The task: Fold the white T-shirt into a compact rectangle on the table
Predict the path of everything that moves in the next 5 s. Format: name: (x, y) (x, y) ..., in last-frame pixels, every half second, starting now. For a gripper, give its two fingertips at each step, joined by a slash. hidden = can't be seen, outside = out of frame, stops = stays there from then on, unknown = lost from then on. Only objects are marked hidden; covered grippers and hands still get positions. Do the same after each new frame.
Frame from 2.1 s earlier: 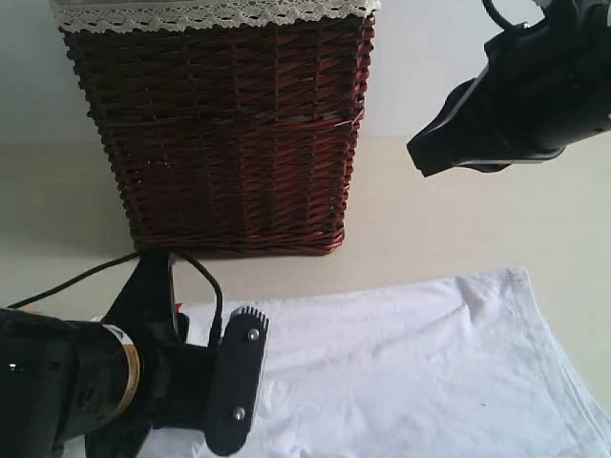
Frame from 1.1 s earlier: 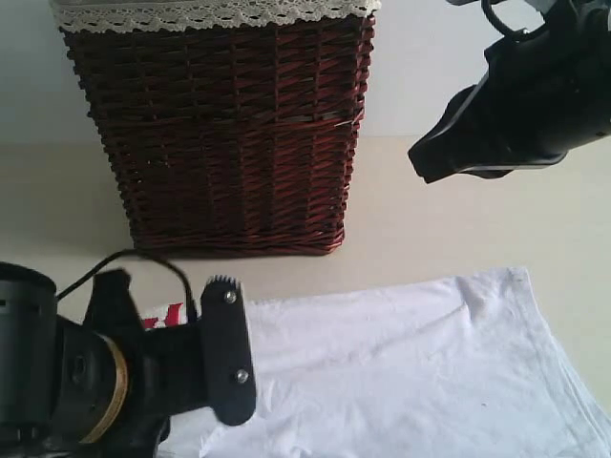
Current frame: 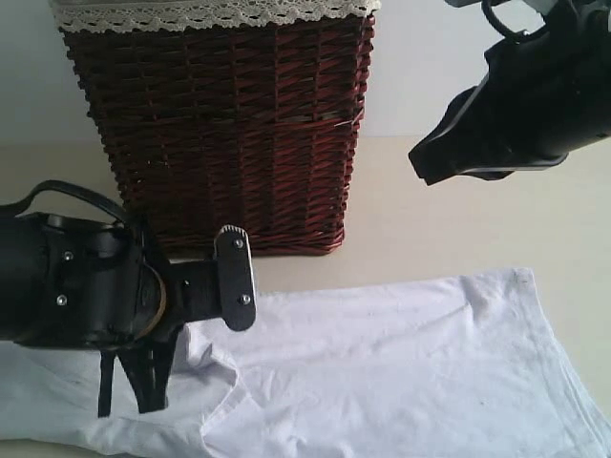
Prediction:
robot's left gripper: (164, 316)/(164, 317) (182, 247)/(182, 248) (202, 398)/(202, 399) (236, 326)/(236, 327) (216, 338)/(216, 339) (207, 418)/(207, 419) (147, 351)/(147, 352) (90, 396)/(90, 397) outside outside/(14, 365) outside/(14, 385)
robot's right gripper: (412, 168)/(418, 165) (412, 168)/(418, 165) (413, 170)/(419, 167) (413, 170)/(419, 167) (413, 170)/(419, 167) (413, 174)/(419, 170) (413, 175)/(420, 171) (416, 183)/(422, 179) stops

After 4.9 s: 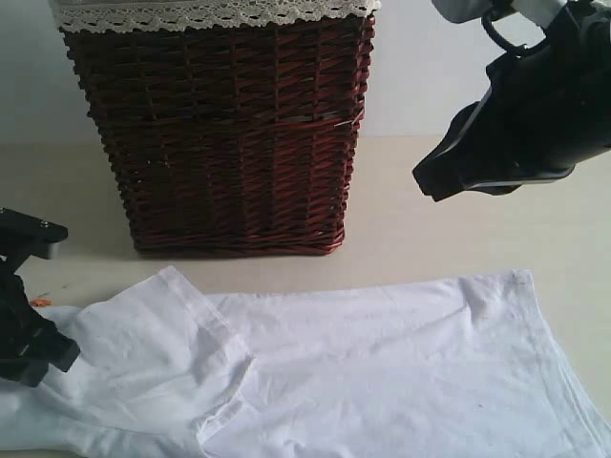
robot's left gripper: outside/(42, 377) outside outside (34, 341)/(35, 341) (36, 420)/(36, 421) outside outside/(3, 359) outside/(15, 340) outside outside/(19, 356) outside/(11, 314)
robot's right gripper: (417, 184)/(423, 181) (417, 185)/(423, 181) (417, 184)/(423, 181) (417, 184)/(423, 181) (417, 184)/(423, 181) (419, 187)/(425, 184) (428, 171)/(434, 168) (429, 174)/(435, 170) (432, 188)/(438, 184) stops

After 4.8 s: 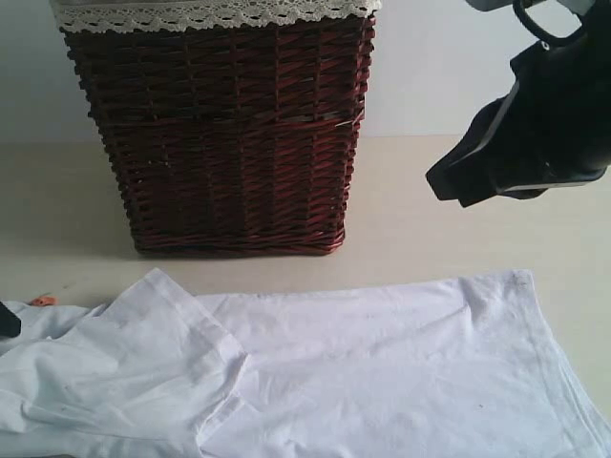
white T-shirt: (300, 372) (300, 372) (300, 372) (300, 372) (300, 372) (300, 372) (287, 363) (285, 348) (358, 360) (397, 371) (403, 373)
robot's left gripper: outside/(17, 334) outside/(13, 325) outside outside/(9, 344) (4, 363)/(34, 344) (21, 359)/(27, 355) outside/(2, 300) (74, 230)/(82, 224) (301, 218)/(311, 212) (462, 270)/(490, 266) (515, 261)/(576, 259)
robot's right gripper: (431, 188)/(437, 184) (431, 188)/(437, 184) (431, 188)/(437, 184) (431, 188)/(437, 184) (430, 188)/(436, 184) (429, 188)/(435, 184) (429, 190)/(435, 186) (443, 190)/(449, 186) (518, 120)/(524, 115) (539, 121)/(546, 116) (540, 124)/(546, 119)

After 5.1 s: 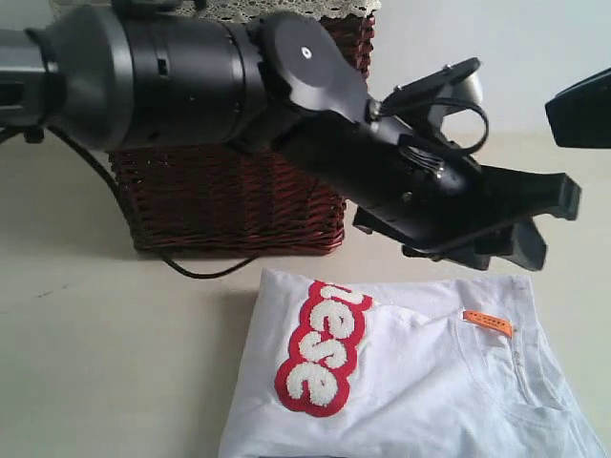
robot's left gripper: (485, 256)/(541, 256) (285, 175)/(286, 176) (108, 148)/(108, 148) outside outside outside outside outside outside outside outside
robot's right gripper: (544, 126)/(550, 120) (594, 234)/(602, 230) (518, 344)/(570, 334) (514, 385)/(563, 383) (502, 388)/(523, 386) (512, 356)/(522, 355) (584, 176)/(585, 176) outside outside stops

